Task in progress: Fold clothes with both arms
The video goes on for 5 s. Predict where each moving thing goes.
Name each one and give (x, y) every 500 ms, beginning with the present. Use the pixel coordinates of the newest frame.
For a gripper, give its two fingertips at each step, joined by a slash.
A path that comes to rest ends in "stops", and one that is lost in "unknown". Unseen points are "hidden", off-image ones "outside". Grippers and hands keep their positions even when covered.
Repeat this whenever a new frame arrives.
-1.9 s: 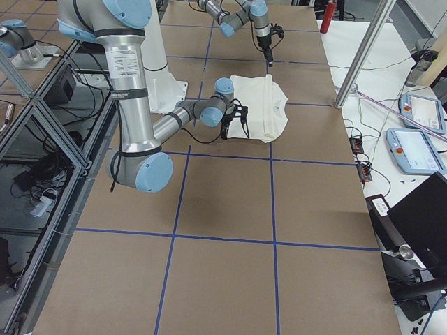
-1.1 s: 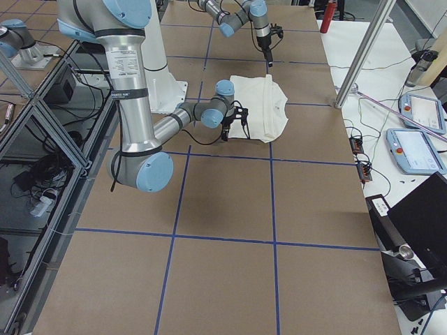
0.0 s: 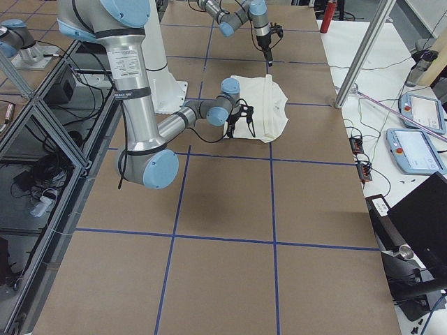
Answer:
cream shirt: (256, 108) (256, 108) (256, 108) (256, 108) (244, 113) (228, 119) (216, 124) stops
robot's left gripper: (267, 59)/(270, 66) (267, 58)/(270, 65) (266, 58)/(270, 66) (266, 58)/(270, 66) (266, 58)/(270, 65) (265, 58)/(269, 65) (253, 64)/(257, 70) (224, 78)/(228, 84) (213, 85)/(217, 90) (215, 86)/(218, 91) (218, 88)/(218, 89)
robot's right gripper: (233, 129)/(231, 137) (231, 131)/(229, 140) (229, 131)/(228, 139) (228, 133)/(227, 137) (218, 132)/(218, 132) (180, 132)/(180, 132) (173, 122)/(172, 128) (205, 102)/(202, 118) (218, 97)/(215, 114) stops

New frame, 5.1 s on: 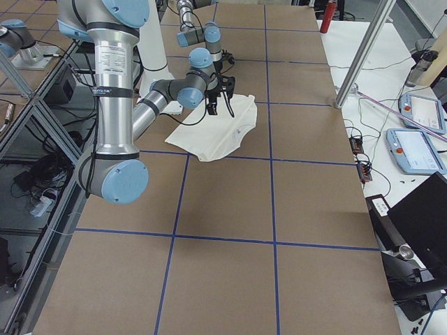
cream shirt: (216, 124) (229, 117) (241, 110) (251, 105) stops
robot's left gripper: (219, 88)/(219, 88) (235, 80)/(235, 80) (264, 77)/(265, 77) (285, 80)/(285, 81) (291, 83)/(291, 84) (291, 79)/(294, 83) (279, 64)/(283, 71) (267, 50)/(270, 58) (262, 48)/(264, 55) (260, 50)/(262, 57) (259, 51)/(261, 58)
robot's right gripper: (219, 98)/(216, 114) (219, 98)/(216, 115) (219, 98)/(216, 115) (219, 99)/(216, 116) (219, 101)/(216, 117) (218, 105)/(215, 121) (222, 104)/(220, 119) (225, 99)/(224, 110) (220, 100)/(220, 109) (217, 103)/(217, 112) (216, 105)/(216, 114)

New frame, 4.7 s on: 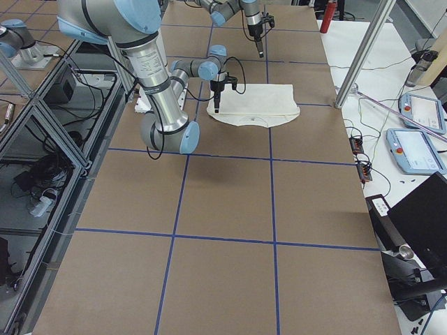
robot's right gripper: (217, 104)/(216, 113) (216, 106)/(216, 115) (216, 108)/(215, 116) (215, 109)/(215, 117) (217, 111)/(217, 118) (218, 116)/(218, 123) (221, 112)/(222, 121) (228, 101)/(229, 111) (228, 106)/(230, 115) (227, 110)/(228, 119) (229, 112)/(230, 120)

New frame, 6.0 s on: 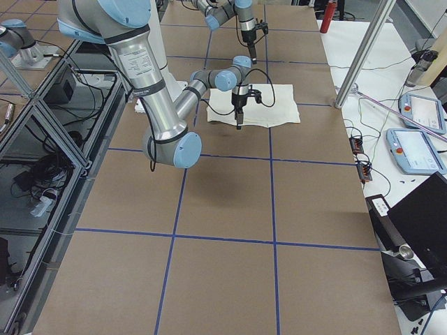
robot's left gripper: (252, 58)/(254, 64) (236, 70)/(240, 76) (217, 80)/(222, 85) (213, 81)/(219, 87) (210, 83)/(214, 89) (210, 83)/(214, 88) (210, 85)/(213, 87) (211, 86)/(212, 86) (210, 82)/(210, 83) stops
robot's right gripper: (236, 120)/(238, 129) (236, 98)/(238, 109) (234, 89)/(236, 101) (234, 87)/(235, 100) (234, 87)/(235, 100) (234, 87)/(235, 100) (234, 89)/(235, 101) (234, 90)/(235, 103) (230, 91)/(228, 103) (219, 95)/(213, 107) (216, 105)/(209, 115)

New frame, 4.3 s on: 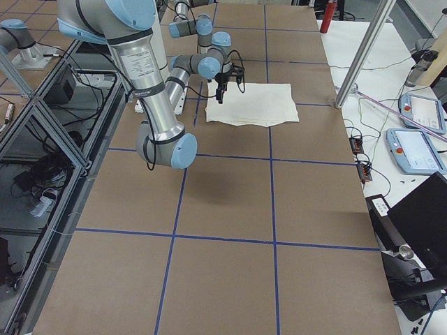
cream shirt: (251, 104) (251, 104) (251, 104) (252, 104) (252, 104) (252, 103) (250, 102) (245, 100) (240, 99) (242, 98) (250, 99)
robot's left gripper: (210, 82)/(210, 82) (210, 82)/(210, 82) (210, 82)/(210, 83) (210, 82)/(210, 83) (210, 82)/(210, 83) (210, 82)/(210, 83) (210, 82)/(210, 83) (208, 80)/(208, 81) (195, 74)/(195, 74) (200, 67)/(200, 67) (233, 63)/(233, 63)
robot's right gripper: (224, 92)/(220, 103) (216, 101)/(209, 112) (216, 107)/(208, 117) (216, 110)/(208, 120) (215, 111)/(208, 120) (214, 114)/(210, 120) (214, 115)/(214, 115) (214, 110)/(214, 111) (204, 104)/(203, 105) (212, 96)/(212, 96) (248, 92)/(247, 93)

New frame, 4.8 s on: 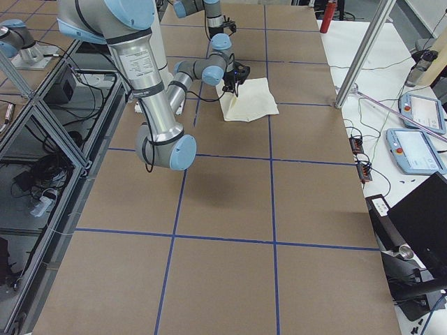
cream shirt: (247, 98) (254, 100) (261, 102) (263, 102) stops
robot's left gripper: (220, 62)/(220, 62) (248, 69)/(248, 69) (264, 73)/(264, 73) (268, 72)/(269, 73) (269, 69)/(273, 73) (266, 64)/(271, 69) (260, 47)/(262, 51) (267, 15)/(264, 22) outside outside outside
robot's right gripper: (233, 92)/(233, 93) (266, 97)/(265, 97) (273, 100)/(273, 101) (281, 101)/(280, 102) (291, 96)/(285, 104) (293, 98)/(285, 110) (292, 122)/(290, 136) (287, 160)/(289, 178) (256, 211)/(261, 234) (241, 213)/(246, 239) (241, 209)/(241, 235)

